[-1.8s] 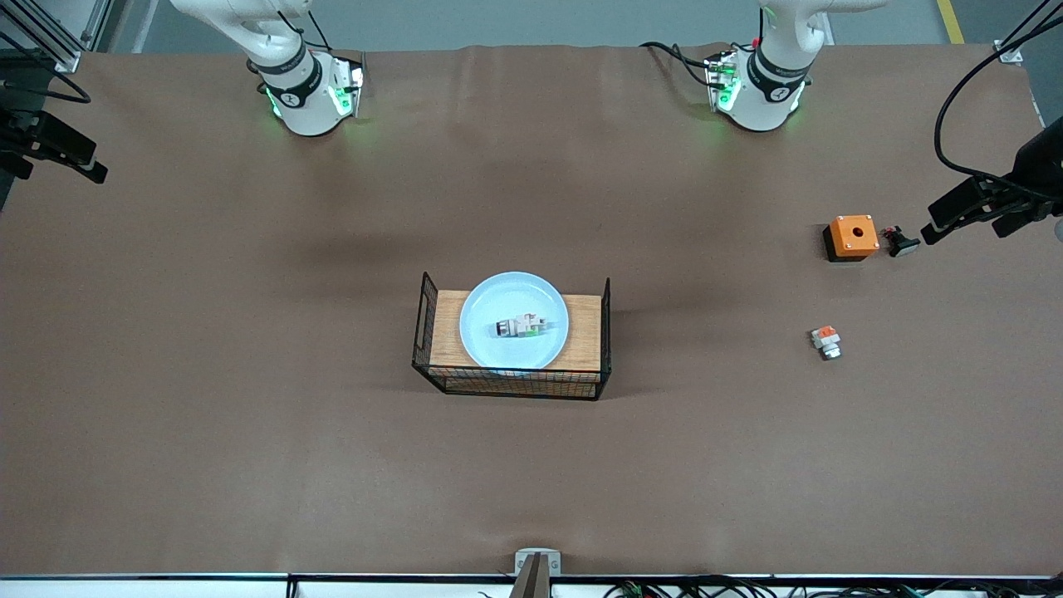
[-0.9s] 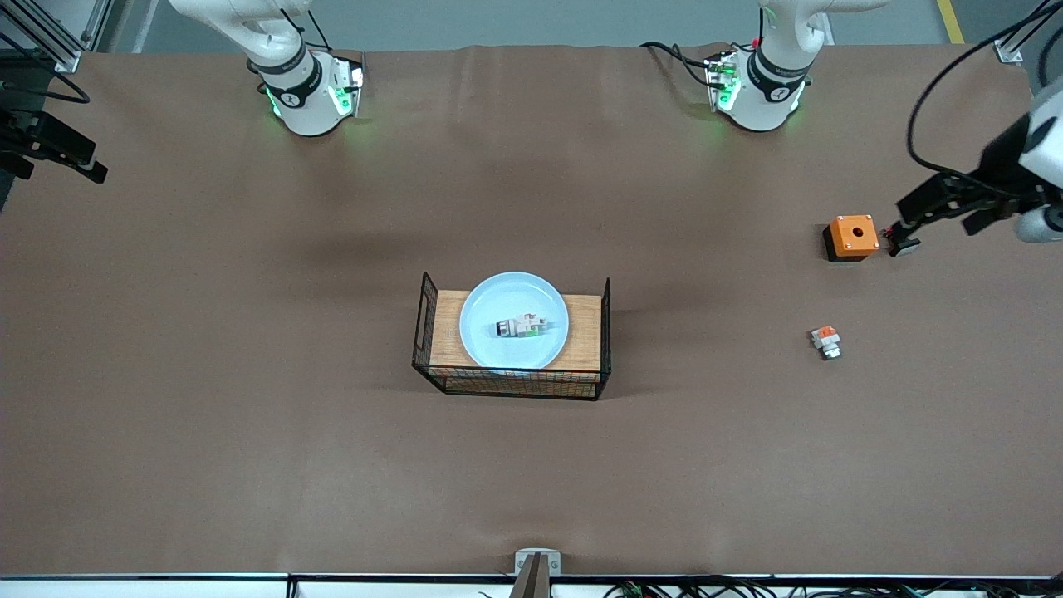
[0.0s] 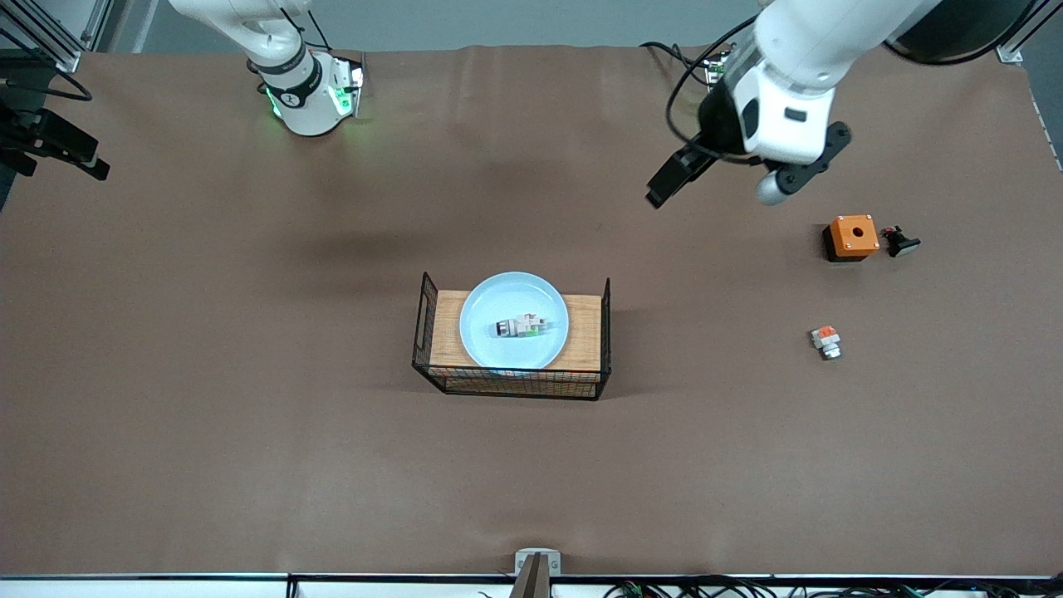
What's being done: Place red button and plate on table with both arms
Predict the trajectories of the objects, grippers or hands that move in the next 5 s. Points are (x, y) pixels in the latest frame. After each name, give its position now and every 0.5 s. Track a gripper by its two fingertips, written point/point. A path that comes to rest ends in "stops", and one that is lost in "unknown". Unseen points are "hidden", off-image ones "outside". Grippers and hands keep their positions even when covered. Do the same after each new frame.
small white push button with green part: (520, 326) (520, 326) (520, 326) (520, 326) (520, 326) (520, 326) (520, 326) (515, 322) (527, 299) (584, 267) (682, 247)
robot's left gripper: (653, 203)/(695, 169) (567, 267)/(585, 217) (541, 312)/(546, 260) (540, 337)/(535, 285) (530, 339)/(524, 290) (532, 346)/(526, 299) (528, 336)/(525, 315) (524, 335)/(522, 318) (530, 312)/(529, 294) (593, 285)/(596, 265) (698, 263)/(708, 246)
robot's right gripper: (37, 170)/(105, 174) (37, 169)/(105, 173) (35, 169)/(103, 173) (76, 213)/(139, 216) (67, 256)/(133, 261) (161, 223)/(208, 259) (288, 199)/(318, 248) (386, 201)/(406, 249) (412, 200)/(429, 247) (464, 214)/(475, 260) (496, 236)/(504, 280)

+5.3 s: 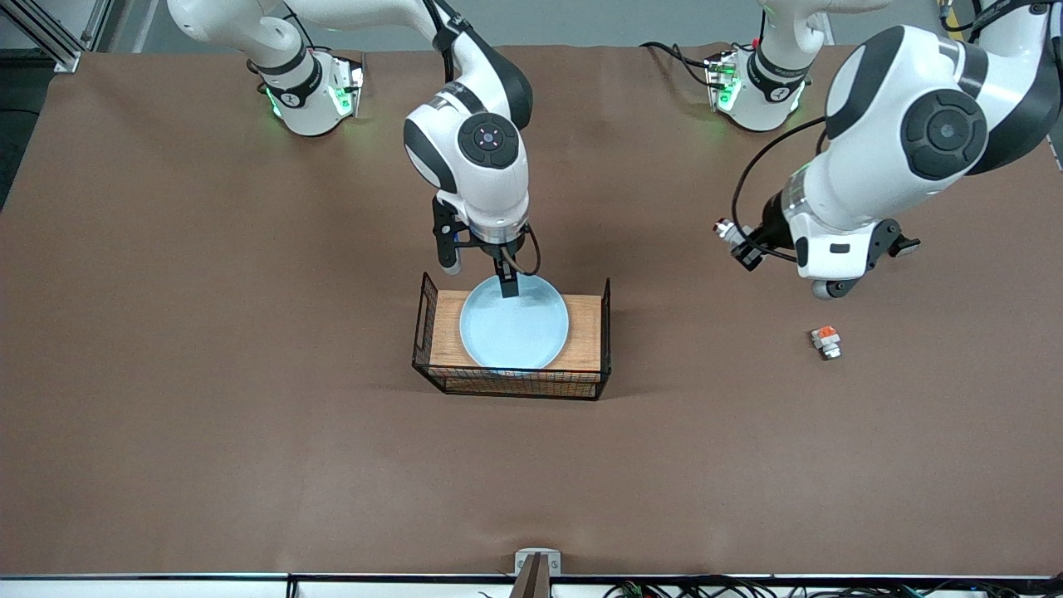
small white push button with green part: (733, 236) (781, 244) (765, 276) (755, 299) (746, 321) stops
light blue plate: (513, 322) (513, 322) (513, 322) (513, 322) (514, 322) (528, 325) (530, 312) (504, 277) (437, 265) (349, 298) (261, 332)
robot's left gripper: (739, 254)/(752, 240) (774, 252)/(792, 249) (756, 282)/(773, 283) (738, 315)/(754, 316) (737, 326)/(753, 327) (739, 327)/(754, 328) (735, 331)/(757, 331) (737, 338)/(781, 339) (795, 319)/(846, 316) (854, 296)/(912, 287) (878, 267)/(939, 258)
robot's right gripper: (501, 247)/(508, 290) (506, 248)/(513, 291) (504, 254)/(510, 295) (506, 259)/(512, 296) (511, 270)/(514, 292) (519, 279)/(519, 281) (521, 269)/(521, 271) (498, 214)/(498, 216) (373, 220)/(374, 222) (224, 312)/(225, 312) (173, 343)/(175, 343)

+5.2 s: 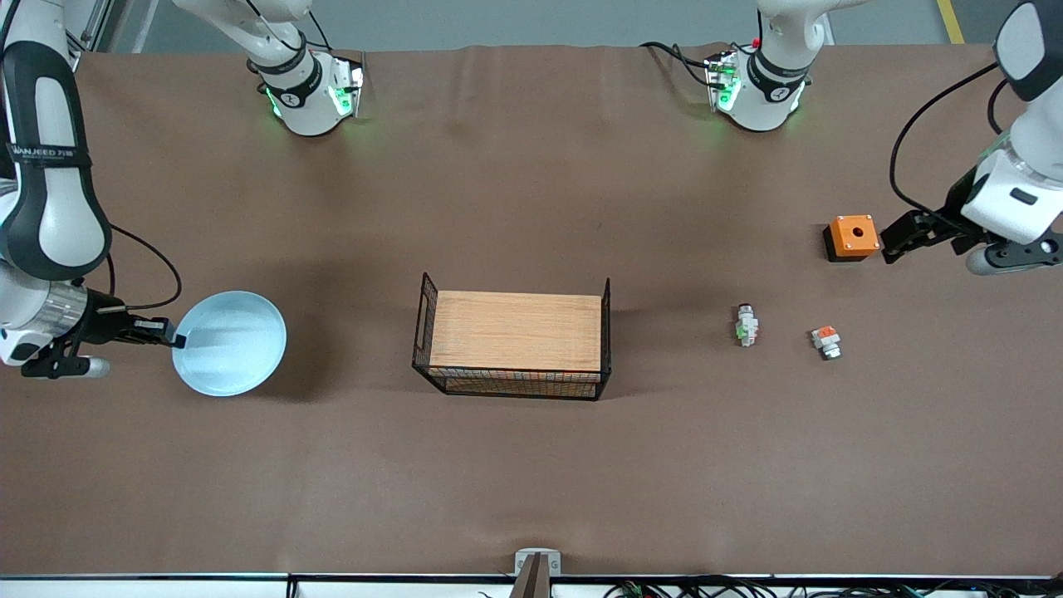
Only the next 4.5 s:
light blue plate: (229, 344) (256, 344) (270, 350) stops
robot's left gripper: (890, 258)/(954, 249) (918, 249)/(983, 240) (923, 247)/(988, 237) (937, 236)/(1005, 226) (957, 230)/(1030, 221) (928, 244)/(1000, 238) stops
robot's right gripper: (181, 343)/(182, 343) (211, 343)/(212, 343) (215, 346)/(226, 346) (186, 354)/(222, 350) (140, 301)/(191, 299) (74, 234)/(136, 235) (39, 227)/(109, 228) (43, 204)/(111, 205) (24, 168)/(97, 168) (47, 164)/(117, 162)

